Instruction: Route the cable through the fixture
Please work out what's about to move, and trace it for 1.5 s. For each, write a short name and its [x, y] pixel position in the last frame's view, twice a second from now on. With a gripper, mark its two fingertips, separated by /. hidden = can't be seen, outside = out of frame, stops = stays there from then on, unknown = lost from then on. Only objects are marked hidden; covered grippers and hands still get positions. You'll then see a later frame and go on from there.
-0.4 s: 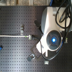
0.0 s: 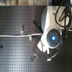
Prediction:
white cable: [37, 34] [37, 32] [36, 32] [36, 32]
robot's right gripper: [46, 37]/[46, 36] [45, 33]/[46, 32] [42, 30]/[42, 30] [39, 30]/[39, 29]

